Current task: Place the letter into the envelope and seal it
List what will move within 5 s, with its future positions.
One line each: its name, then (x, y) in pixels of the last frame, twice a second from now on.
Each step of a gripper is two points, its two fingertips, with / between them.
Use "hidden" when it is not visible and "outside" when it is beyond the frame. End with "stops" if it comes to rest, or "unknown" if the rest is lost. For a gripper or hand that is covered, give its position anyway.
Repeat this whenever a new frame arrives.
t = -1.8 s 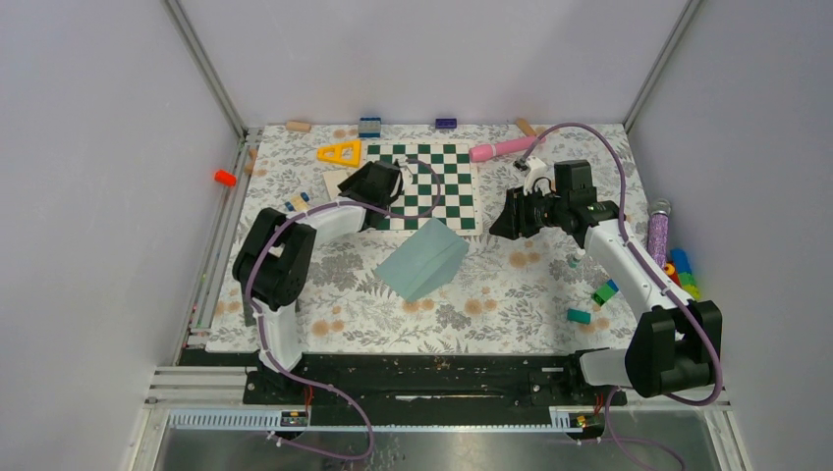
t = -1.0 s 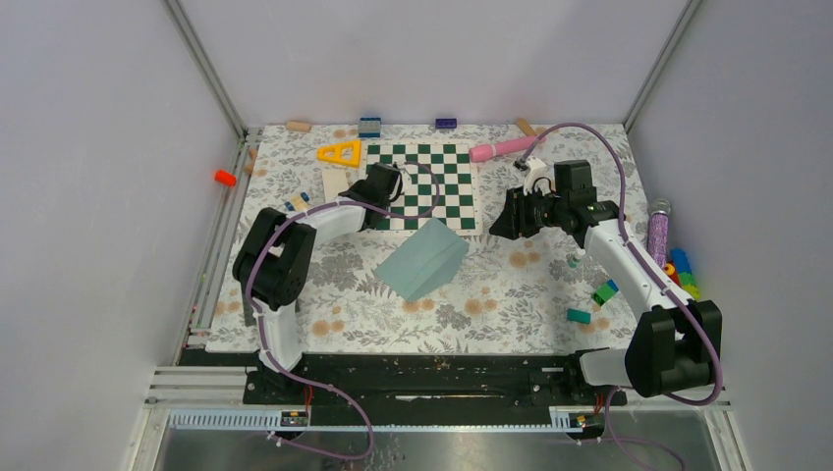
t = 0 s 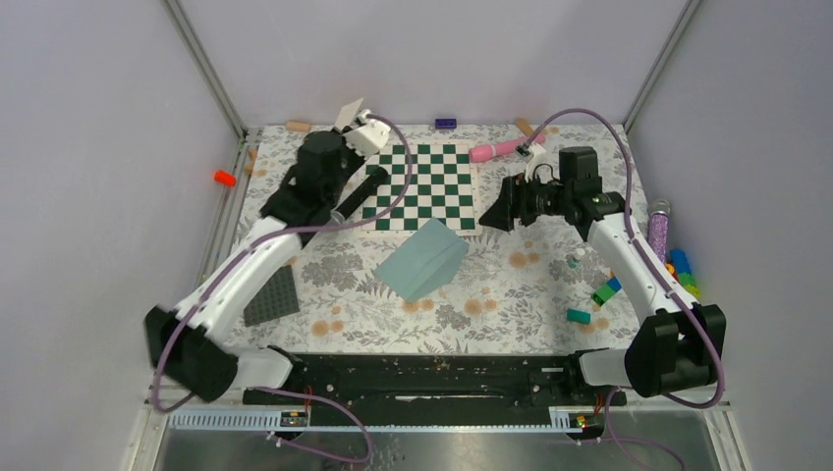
cream folded letter: (348, 122) (423, 232) (429, 278) (425, 282) (423, 281) (428, 267) (433, 229) (438, 192) (440, 168) (435, 174) (426, 182)
robot's left gripper: (341, 144)/(342, 144) (389, 236)/(389, 236) (396, 268)/(396, 269) (395, 270)/(395, 271) (396, 271)/(396, 271) (399, 263)/(399, 268) (364, 171)/(391, 196) (394, 193)/(408, 186) (390, 187)/(401, 179) (396, 180)/(402, 175) (399, 175)/(399, 175)
robot's right gripper: (480, 220)/(495, 212) (469, 215)/(476, 217) (464, 268)/(466, 247) (464, 290)/(467, 262) (455, 294)/(456, 267) (454, 273)/(454, 273) (490, 196)/(490, 196) (485, 170)/(485, 170) (485, 171)/(485, 171) (477, 175)/(477, 175) (472, 179)/(474, 177)

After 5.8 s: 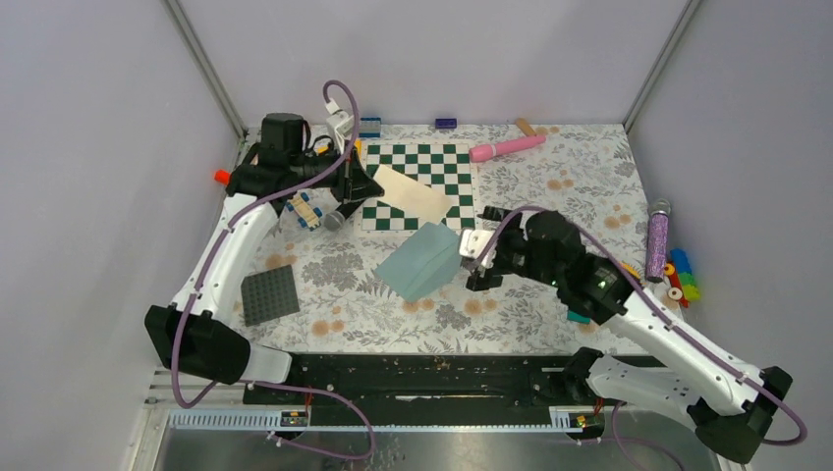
cream folded letter: (411, 194) (418, 246) (421, 284) (423, 304) (428, 286) (430, 286) (446, 254) (480, 212) stops
teal envelope: (423, 260) (423, 260) (423, 260) (423, 260) (423, 260) (423, 260) (423, 260) (423, 260) (423, 260) (425, 261) (439, 268)
robot's left gripper: (385, 191)/(385, 191) (397, 244)/(397, 245) (393, 273)/(393, 273) (393, 288)/(393, 289) (401, 273)/(401, 273) (402, 270)/(402, 272) (387, 229)/(401, 261) (379, 243)/(405, 255) (381, 254)/(408, 261) (384, 263)/(408, 269) (398, 277)/(419, 283)
robot's right gripper: (467, 260)/(477, 216) (451, 289)/(452, 251) (443, 299)/(440, 267) (436, 307)/(430, 278) (431, 296)/(430, 283) (435, 292)/(435, 292) (460, 254)/(460, 254) (486, 221)/(486, 221) stops

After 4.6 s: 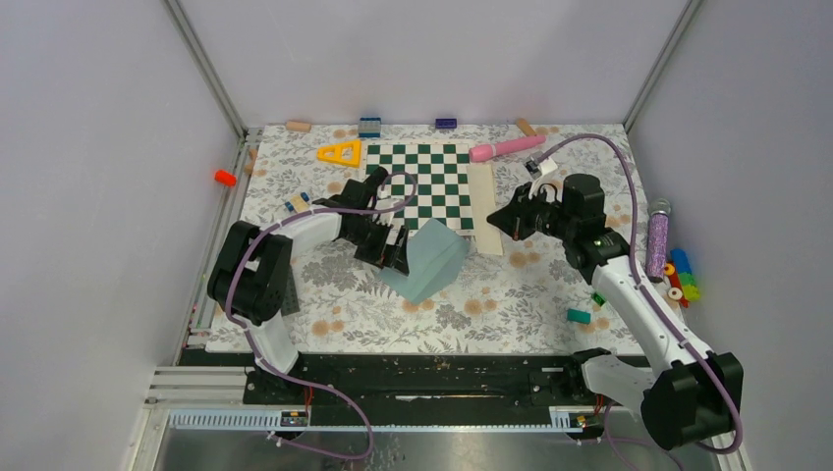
cream folded letter: (484, 210) (485, 215) (486, 228) (482, 249) (481, 264) (479, 267) (477, 264) (475, 263) (473, 271) stops
teal envelope: (426, 261) (444, 271) (454, 273) stops
robot's left gripper: (384, 266)/(408, 273) (408, 283)/(428, 287) (422, 283)/(441, 287) (425, 245)/(445, 256) (416, 256)/(439, 258) (418, 254)/(440, 254) (419, 254)/(441, 253) (420, 253)/(442, 253) (421, 253)/(442, 252) (418, 254)/(438, 251) (425, 251)/(443, 247)
robot's right gripper: (489, 217)/(489, 217) (488, 220)/(488, 220) (490, 231)/(490, 231) (483, 255)/(483, 255) (482, 264)/(482, 264) (482, 278)/(482, 278) (481, 274)/(481, 274) (476, 266)/(476, 266) (477, 273)/(477, 273) stops

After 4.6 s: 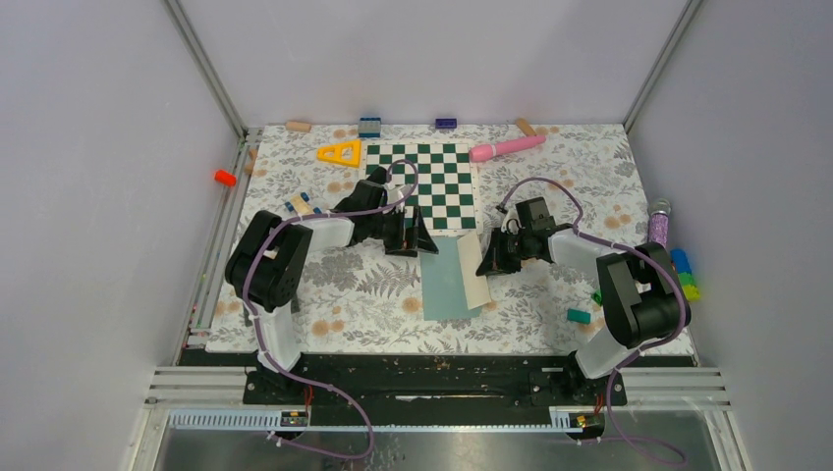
cream folded letter: (474, 271) (474, 271) (475, 272) (474, 274) (473, 276) (465, 269) (459, 262) stops
teal envelope: (452, 277) (452, 277) (452, 278) (452, 278) (453, 278) (448, 274) (442, 269) (441, 268) stops
robot's right gripper: (478, 273)/(478, 273) (479, 273)/(479, 273) (479, 275)/(479, 275) (481, 278)/(481, 278) (476, 280)/(476, 280) (468, 273)/(468, 273) (460, 263)/(460, 263) (461, 260)/(461, 260) (461, 258)/(461, 258) (461, 252)/(461, 252) (464, 258)/(464, 258)

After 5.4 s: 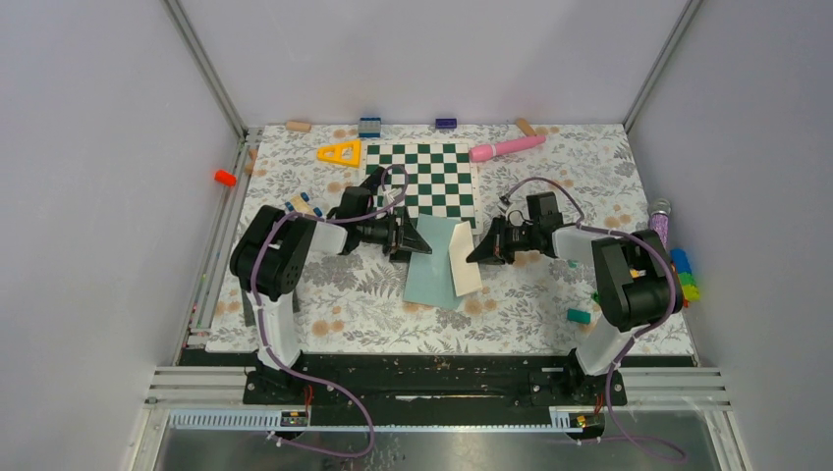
cream folded letter: (465, 259) (465, 261) (465, 252) (466, 239) (468, 242) (467, 245) (464, 248) stops
teal envelope: (437, 261) (439, 262) (443, 251) (447, 236) (446, 243) (445, 246) stops
robot's left gripper: (423, 259)/(432, 250) (420, 262)/(426, 257) (425, 253)/(425, 253) (431, 237)/(431, 237) (428, 245)/(428, 245) (424, 252)/(424, 251) stops
robot's right gripper: (468, 259)/(468, 259) (468, 260)/(468, 260) (467, 254)/(467, 254) (468, 238)/(468, 238) (471, 242)/(472, 243) (469, 250)/(471, 250) stops

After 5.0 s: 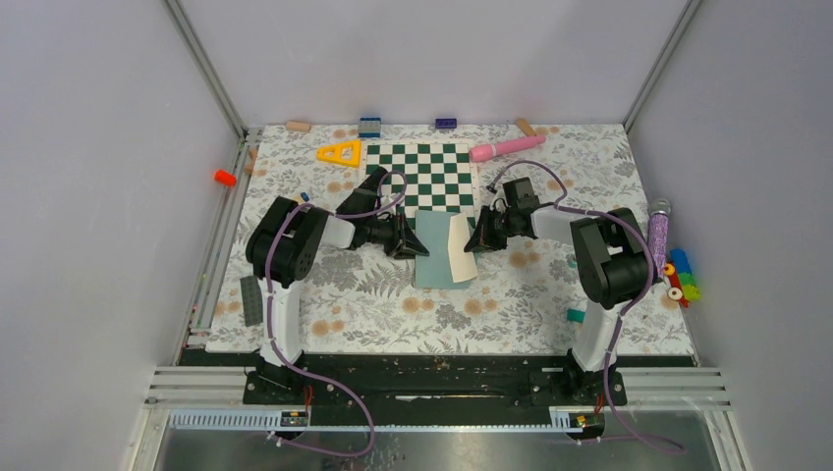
cream folded letter: (461, 248) (461, 247) (459, 247) (457, 249) (455, 250) (452, 251) (452, 252) (452, 252) (450, 252) (444, 251) (439, 249)
robot's right gripper: (466, 250)/(466, 250) (466, 247)/(466, 247) (464, 248)/(464, 248) (462, 251)/(462, 251) (459, 252)/(459, 252) (454, 254)/(454, 254) (451, 254)/(454, 256) (456, 259)/(461, 261) (459, 263)/(461, 263) (452, 264)/(452, 264) (447, 259)/(447, 259)

